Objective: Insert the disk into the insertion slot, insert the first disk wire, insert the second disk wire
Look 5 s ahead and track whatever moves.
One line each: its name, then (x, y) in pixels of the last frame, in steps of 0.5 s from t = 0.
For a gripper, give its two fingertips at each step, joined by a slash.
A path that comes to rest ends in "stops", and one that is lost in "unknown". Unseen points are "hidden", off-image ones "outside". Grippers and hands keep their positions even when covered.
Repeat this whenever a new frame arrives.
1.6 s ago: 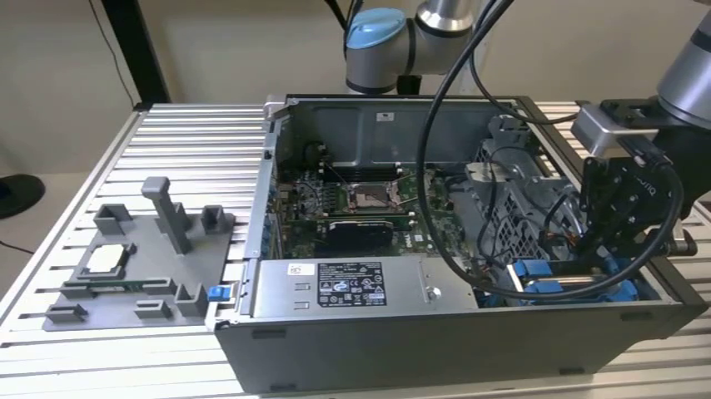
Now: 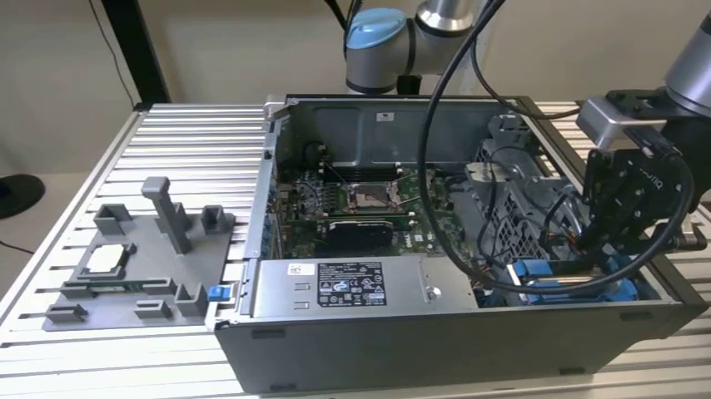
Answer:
gripper: (574, 216)/(616, 279) (575, 215)/(617, 277) (578, 210)/(622, 273) (581, 206)/(625, 269) (583, 203)/(629, 265) (585, 200)/(631, 263) (585, 200)/(631, 263) (592, 199)/(639, 262) (594, 194)/(641, 254) (588, 188)/(633, 246) (583, 187)/(626, 243)

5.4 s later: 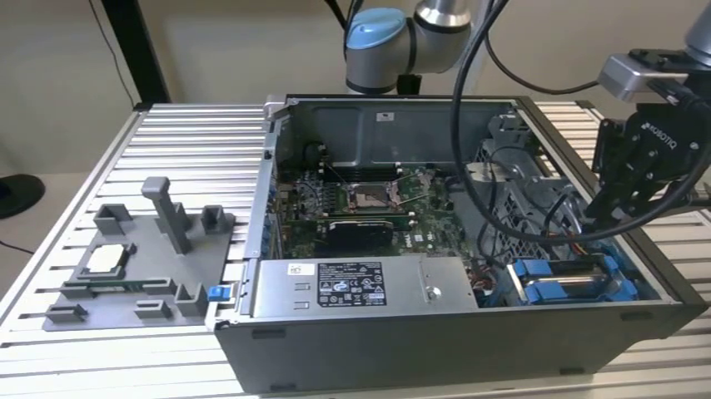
gripper: (582, 187)/(624, 242) (579, 189)/(621, 244) (580, 190)/(622, 245) (580, 191)/(622, 246) (579, 192)/(621, 246) (578, 192)/(619, 247) (590, 225)/(590, 225) stops

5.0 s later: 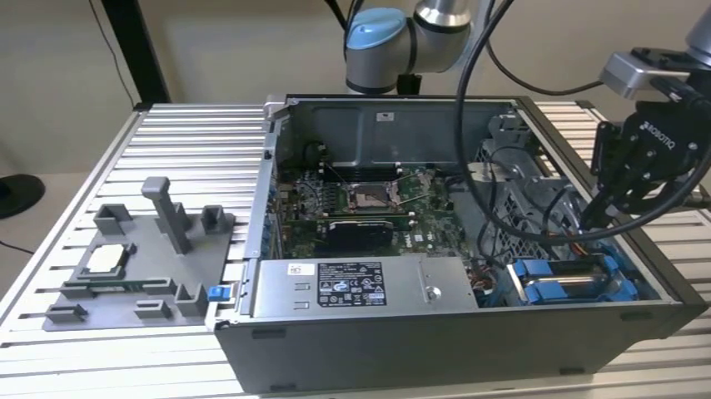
gripper: (590, 221)/(590, 221) (588, 221)/(588, 221) (586, 222)/(586, 222) (584, 224)/(584, 224) (583, 226)/(583, 226) (583, 229)/(583, 229) (584, 233)/(584, 233) (584, 241)/(584, 241) (582, 244)/(582, 244) stops

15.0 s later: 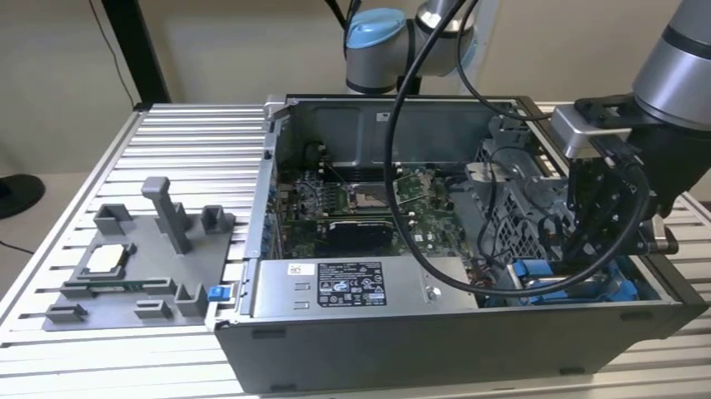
gripper: (572, 256)/(572, 256) (571, 257)/(571, 257) (570, 258)/(570, 258) (570, 258)/(570, 258) (570, 259)/(570, 259) (570, 258)/(570, 258) (561, 216)/(601, 279) (567, 207)/(609, 271) (574, 197)/(619, 260) (579, 190)/(625, 253) (579, 189)/(626, 253)

